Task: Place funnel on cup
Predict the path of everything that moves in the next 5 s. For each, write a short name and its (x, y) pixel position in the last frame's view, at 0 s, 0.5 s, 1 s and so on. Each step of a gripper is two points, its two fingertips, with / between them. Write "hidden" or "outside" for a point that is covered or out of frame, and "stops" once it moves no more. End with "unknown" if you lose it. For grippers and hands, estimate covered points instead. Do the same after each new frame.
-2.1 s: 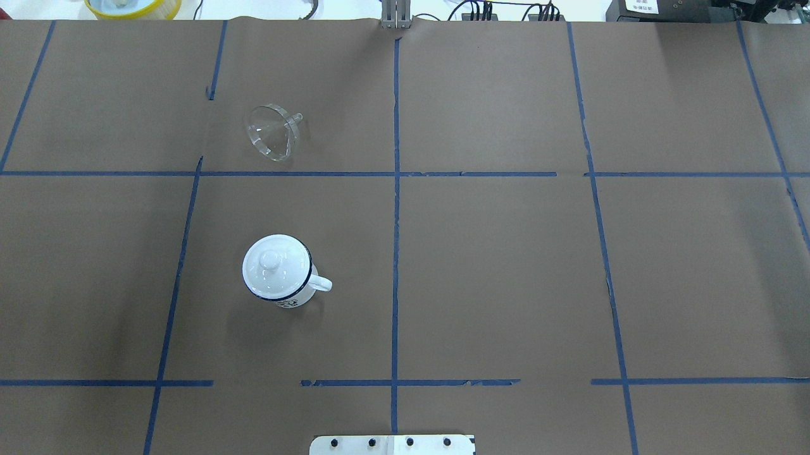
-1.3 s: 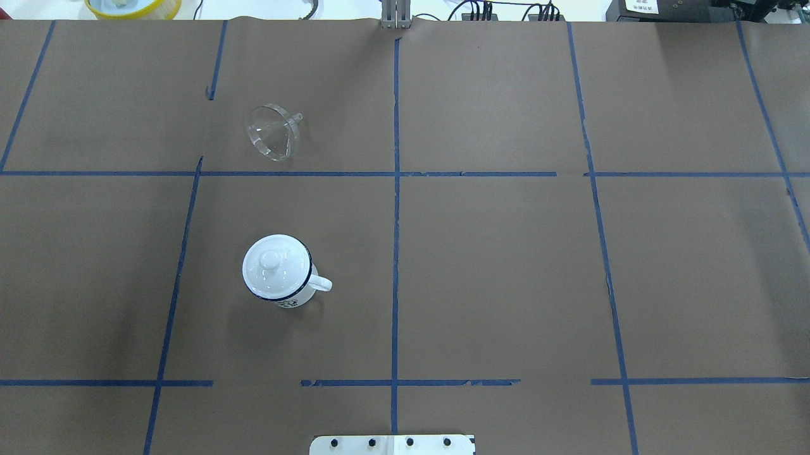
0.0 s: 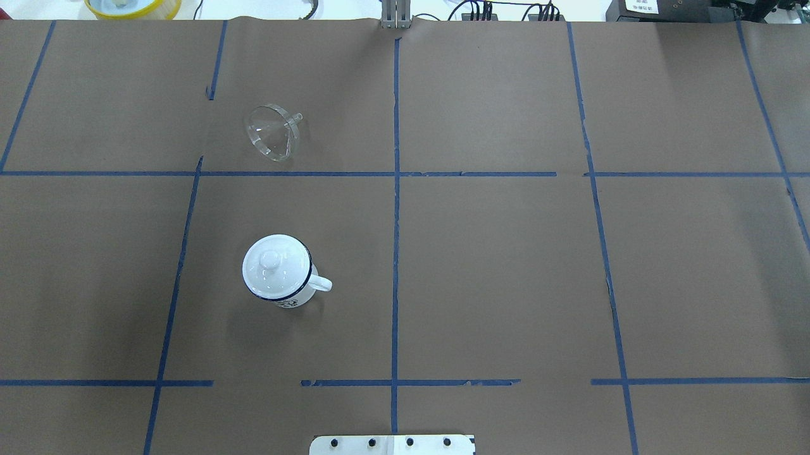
white round lid with knob: (276, 267) (276, 267) (276, 267) (276, 267) (276, 267) (276, 267) (276, 267) (276, 267) (277, 266) (265, 254) (226, 246)
robot's left gripper: outside outside (81, 183)/(136, 160) (177, 211)/(231, 186) (221, 244)/(272, 220) (244, 256)/(289, 234) (249, 261)/(289, 241) (253, 269)/(292, 250) (260, 269)/(288, 255) (254, 256)/(274, 246) (214, 235)/(236, 223)

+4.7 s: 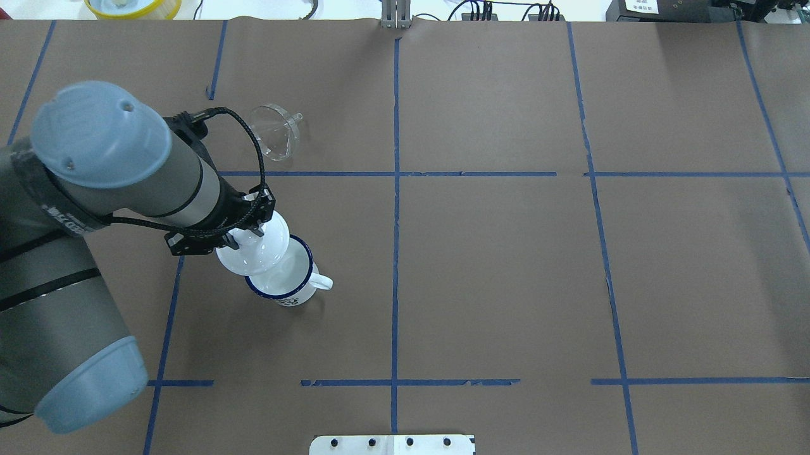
white round lid with knob: (252, 243) (207, 248) (208, 286) (215, 323) (210, 325) stops
robot's left gripper: (238, 243)/(258, 232) (192, 245)/(214, 233) (177, 292)/(197, 281) (201, 327)/(220, 316) (200, 331)/(218, 321) (191, 334)/(211, 323) (169, 329)/(217, 300) (191, 235)/(232, 202) (223, 166)/(243, 123) (247, 130)/(257, 86) (252, 128)/(258, 84)

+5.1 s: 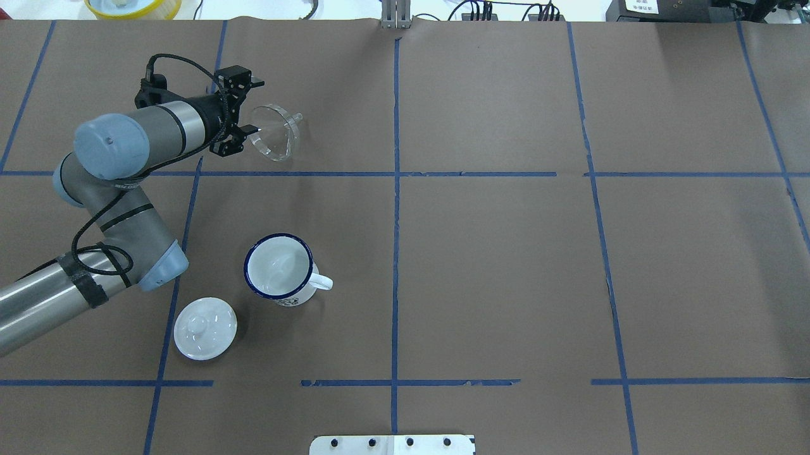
clear glass funnel: (273, 131) (273, 131) (273, 131) (273, 131) (273, 131) (274, 118) (276, 109) (269, 139) (259, 176) (258, 245) (257, 252)
robot's left gripper: (254, 127)/(260, 84) (262, 123)/(267, 85) (269, 117)/(272, 87) (271, 110)/(273, 94) (271, 109)/(273, 96) (274, 98)/(275, 96) (285, 69)/(285, 67) (285, 104)/(286, 102) (281, 178)/(282, 176) (283, 220)/(285, 218) (287, 233)/(288, 231)

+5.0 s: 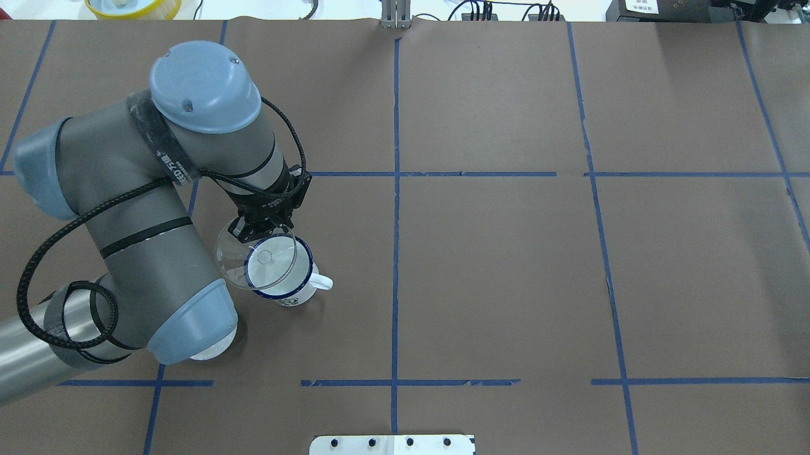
clear glass funnel: (257, 252) (265, 259) (271, 264) (274, 269) (275, 268) stops
robot's left gripper: (287, 233)/(288, 231) (295, 239)/(297, 237) (297, 247)/(299, 245) (302, 253)/(304, 252) (303, 254)/(305, 253) (303, 254)/(305, 253) (303, 252)/(304, 251) (303, 252)/(305, 251) (303, 249)/(305, 248) (302, 245)/(304, 244) (294, 249)/(311, 242)

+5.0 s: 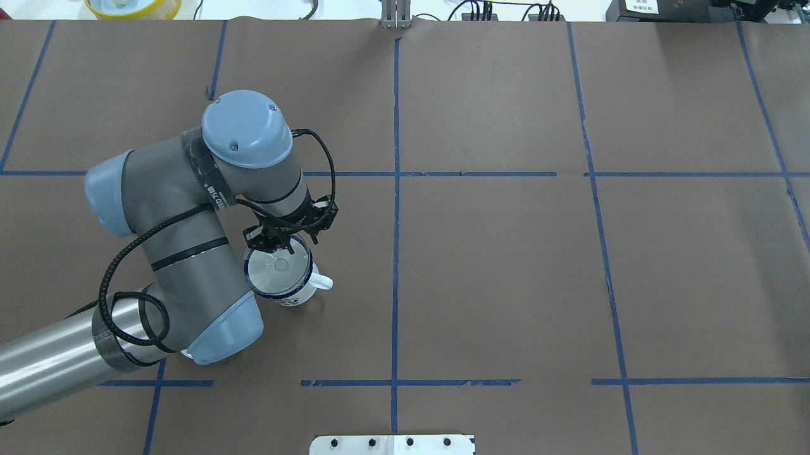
robot's left gripper: (294, 249)/(311, 242) (267, 240)/(317, 220) (173, 161)/(233, 148) (1, 105)/(65, 105) outside outside outside stops

